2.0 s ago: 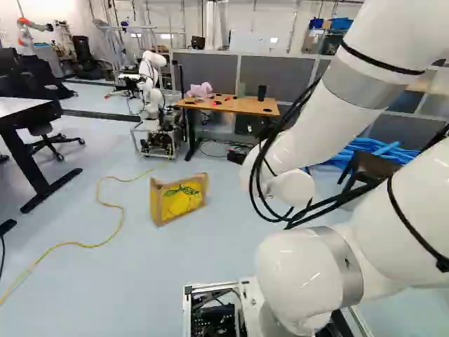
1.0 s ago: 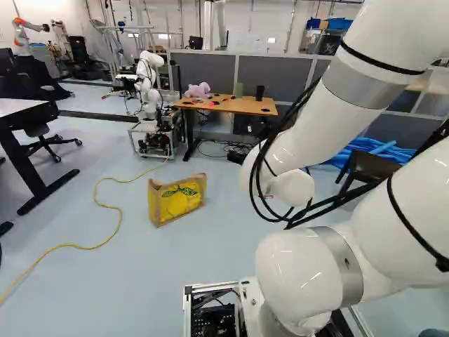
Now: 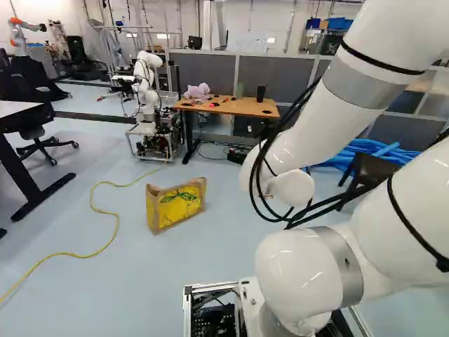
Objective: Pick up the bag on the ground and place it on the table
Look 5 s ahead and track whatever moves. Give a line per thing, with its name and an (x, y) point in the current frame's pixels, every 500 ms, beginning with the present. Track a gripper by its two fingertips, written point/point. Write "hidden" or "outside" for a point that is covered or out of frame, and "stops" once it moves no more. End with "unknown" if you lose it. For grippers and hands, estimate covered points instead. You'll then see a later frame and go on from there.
yellow lemon-print shopping bag: (176, 206) (187, 208) (198, 211) (218, 214) (225, 225) (228, 236) stops
robot's right gripper: (232, 151)/(263, 150) (232, 151)/(263, 150) (232, 151)/(263, 150) (232, 151)/(263, 150) (232, 151)/(263, 150) (232, 151)/(263, 150) (231, 148)/(260, 147) (229, 152)/(257, 151) (227, 162)/(253, 161) (224, 168)/(248, 166) (222, 174)/(245, 172)

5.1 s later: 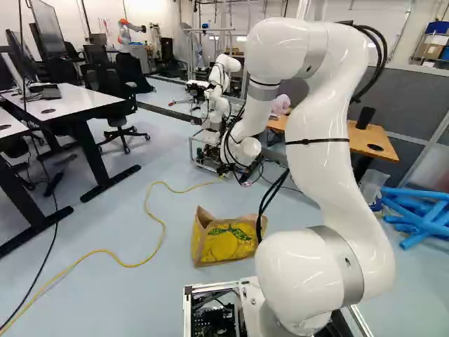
robot's right gripper: (221, 176)/(244, 174) (220, 184)/(243, 182) (221, 194)/(243, 192) (221, 200)/(244, 200) (221, 203)/(244, 207) (223, 204)/(242, 216) (225, 207)/(238, 223) (226, 212)/(233, 231) (226, 217)/(230, 236) (226, 221)/(230, 240) (226, 223)/(229, 242)

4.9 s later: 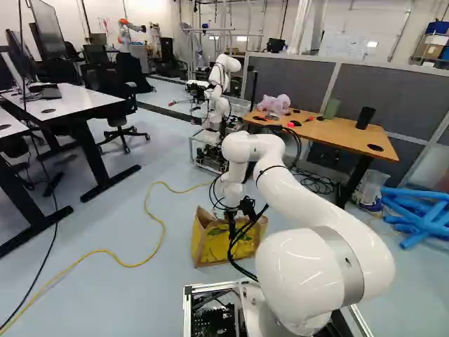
yellow lemon-print shopping bag: (229, 239) (229, 239) (229, 237) (229, 236) (230, 232) (229, 230) (228, 227) (227, 224) (227, 220) (226, 216) (225, 211)
robot's right gripper: (226, 223)/(229, 242) (226, 228)/(228, 240) (227, 234)/(227, 234) (227, 230)/(227, 231) (228, 227)/(228, 228) (228, 223)/(229, 224) (229, 219)/(229, 220) (230, 215)/(231, 216) (231, 209)/(232, 209) (231, 202)/(232, 203) (231, 200)/(231, 201)

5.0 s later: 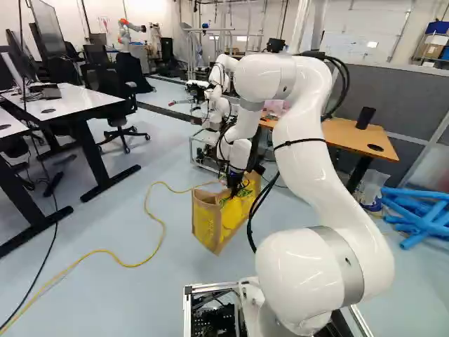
yellow lemon-print shopping bag: (225, 211) (224, 209) (224, 204) (224, 199) (224, 193) (224, 188) (224, 183) (224, 178) (226, 173) (228, 168) (228, 163)
robot's right gripper: (231, 200)/(231, 201) (231, 196)/(231, 197) (231, 192)/(232, 192) (231, 187)/(232, 187) (231, 181)/(232, 182) (231, 176)/(232, 177) (231, 170)/(232, 170) (232, 165)/(232, 166) (234, 160)/(235, 161) (236, 154)/(237, 154) (237, 147)/(238, 148)

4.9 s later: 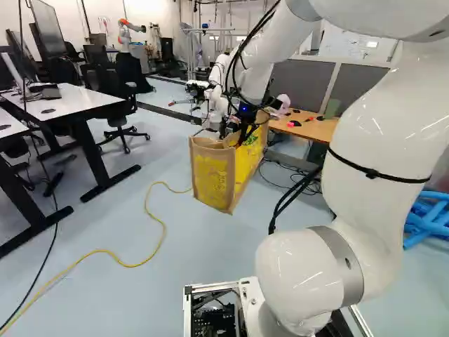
yellow lemon-print shopping bag: (228, 164) (229, 159) (230, 157) (232, 152) (234, 145) (238, 138) stops
robot's right gripper: (237, 148)/(238, 149) (238, 145)/(239, 145) (241, 141)/(242, 142) (243, 136)/(244, 136) (247, 129)/(248, 129) (250, 121)/(251, 121) stops

